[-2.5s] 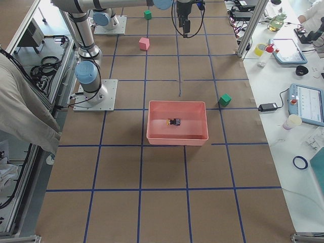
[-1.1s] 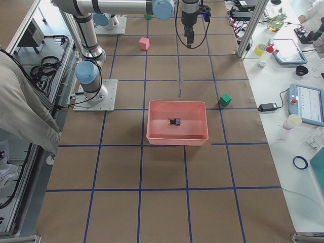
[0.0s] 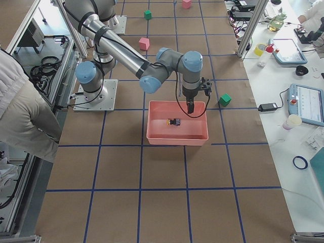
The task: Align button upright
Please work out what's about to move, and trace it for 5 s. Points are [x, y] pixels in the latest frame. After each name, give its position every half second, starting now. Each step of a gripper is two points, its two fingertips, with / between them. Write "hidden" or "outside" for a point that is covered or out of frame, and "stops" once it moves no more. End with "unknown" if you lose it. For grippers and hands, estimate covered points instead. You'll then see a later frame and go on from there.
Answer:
robot's right gripper: [189, 99]/[190, 112] [184, 107]/[186, 121] [184, 109]/[185, 123] [184, 111]/[185, 124] [182, 112]/[184, 125] [180, 112]/[181, 125] [179, 112]/[180, 125] [178, 112]/[179, 125] [178, 112]/[179, 126] stops

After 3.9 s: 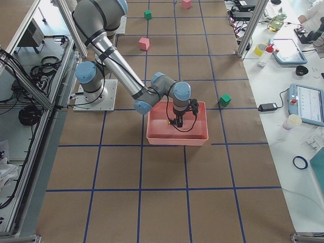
black push button with yellow cap: [174, 122] [174, 122] [174, 122] [174, 121] [176, 117] [178, 114] [179, 105] [180, 82] [182, 58] [180, 48] [176, 49]
robot's right gripper: [178, 112]/[179, 125] [178, 114]/[179, 125] [178, 115]/[178, 125] [178, 118]/[178, 123] [178, 118]/[179, 123] [180, 114]/[180, 120] [187, 99]/[188, 105] [191, 69]/[192, 74] [187, 48]/[187, 52] [183, 43]/[182, 48] [180, 47]/[180, 51]

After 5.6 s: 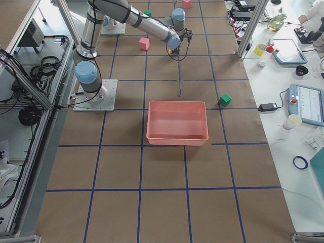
robot's left gripper: outside outside outside outside outside/[171, 4] [170, 8]/[172, 14] [169, 22]/[171, 29] [168, 34]/[170, 41] [169, 43]/[170, 50] [169, 48]/[170, 55] [170, 50]/[170, 55]
robot's right gripper: [178, 49]/[178, 53] [177, 50]/[177, 54] [178, 47]/[177, 54] [179, 38]/[179, 47] [183, 32]/[184, 42] [185, 31]/[187, 41] [183, 30]/[185, 40] [183, 30]/[185, 40] [182, 31]/[184, 42] stops

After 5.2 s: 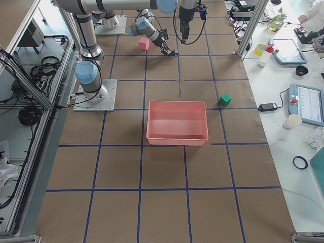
black push button with yellow cap: [173, 52] [175, 48] [176, 45] [177, 43] [177, 45] [176, 47] [176, 48] [176, 49] stops
robot's left gripper: [170, 51]/[170, 55] [172, 48]/[172, 52] [176, 43]/[177, 46] [174, 41]/[177, 44] [172, 45]/[177, 46] [173, 47]/[178, 48] [174, 48]/[179, 49] [173, 49]/[178, 51] [173, 49]/[179, 50] [173, 40]/[184, 43] [172, 22]/[181, 24]

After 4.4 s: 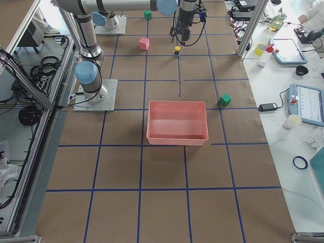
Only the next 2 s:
robot's left gripper: [173, 43]/[183, 46] [173, 29]/[183, 30] [168, 7]/[172, 11] outside outside

